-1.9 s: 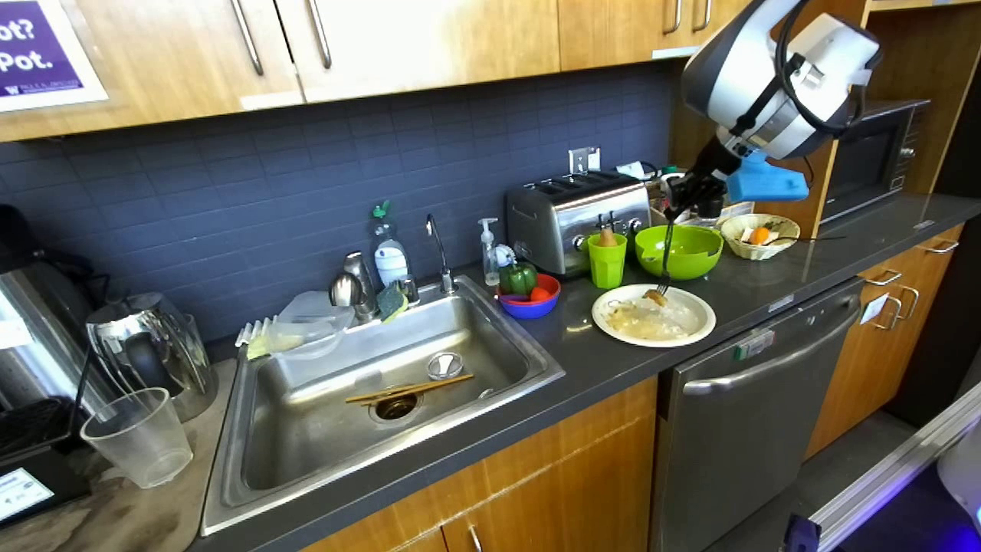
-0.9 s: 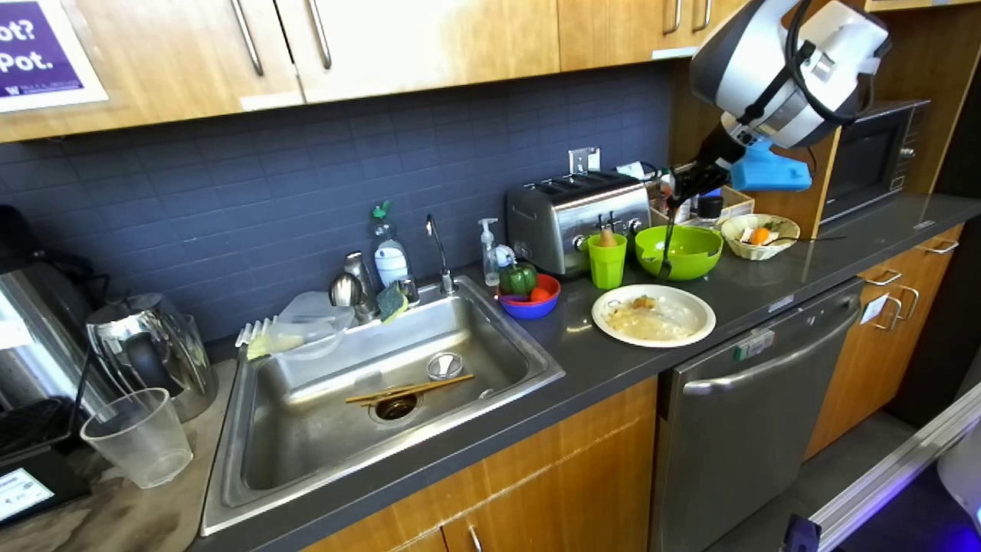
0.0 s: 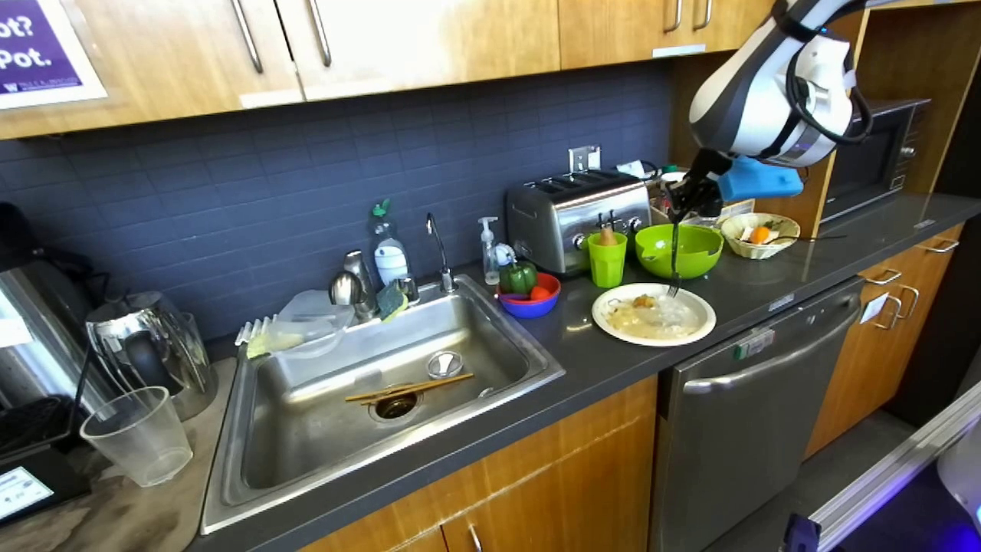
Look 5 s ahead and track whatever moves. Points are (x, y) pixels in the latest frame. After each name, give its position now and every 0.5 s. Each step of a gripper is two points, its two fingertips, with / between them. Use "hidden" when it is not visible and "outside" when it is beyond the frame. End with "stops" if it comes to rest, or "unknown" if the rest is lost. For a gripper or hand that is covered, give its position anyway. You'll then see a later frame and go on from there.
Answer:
metal fork: (674, 253) (663, 246) (660, 247) (658, 249) stops
gripper: (673, 222)/(672, 222) (661, 211)/(660, 211) (653, 206)/(652, 206) (658, 208)/(656, 208) (655, 212)/(653, 212) stops

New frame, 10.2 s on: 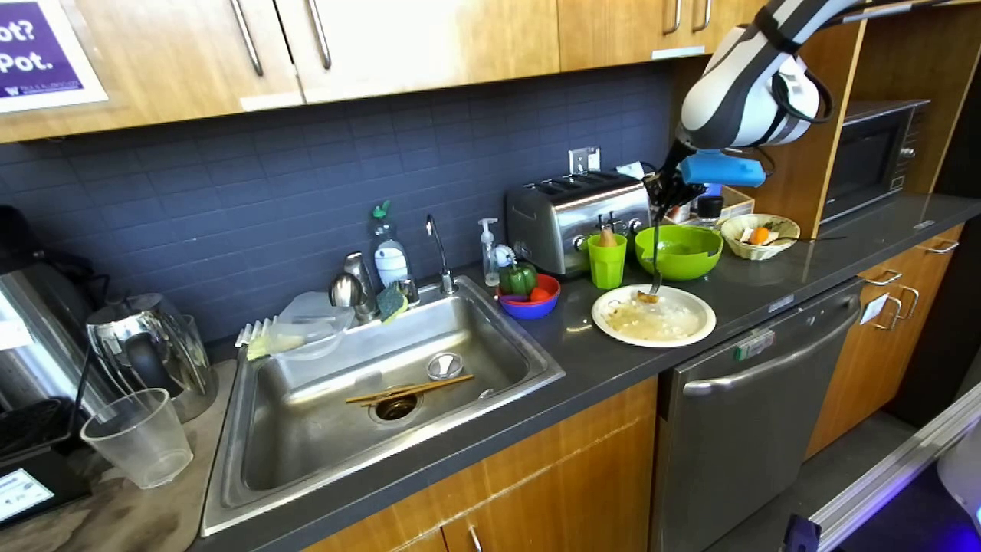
gripper: (656, 219)/(654, 219) (655, 218)/(653, 218) (652, 220)/(650, 220) (649, 221)/(647, 221) (646, 222)/(645, 222) (645, 222)/(643, 222) (642, 224)/(641, 224) stops

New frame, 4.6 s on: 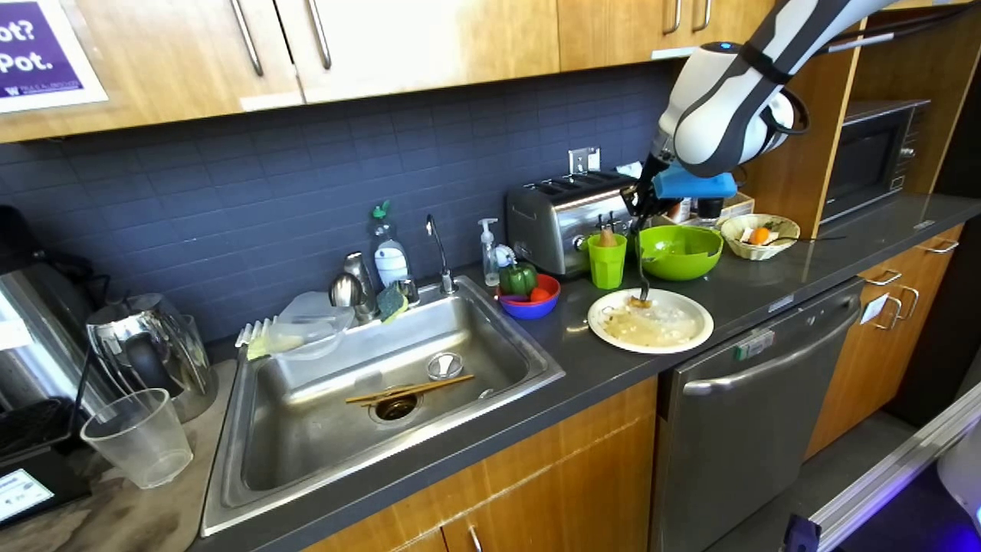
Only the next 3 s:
metal fork: (639, 259) (639, 259) (639, 260) (635, 262) (635, 261) (632, 252) (623, 243)
small brown piece of food: (639, 302) (638, 304) (638, 305) (633, 308) (629, 306) (623, 297) (613, 288)
gripper: (636, 228)/(634, 228) (636, 228)/(635, 228) (637, 228)/(636, 228) (634, 230)/(633, 230) (634, 229)/(633, 228) (634, 219)/(632, 219) (624, 205)/(622, 205)

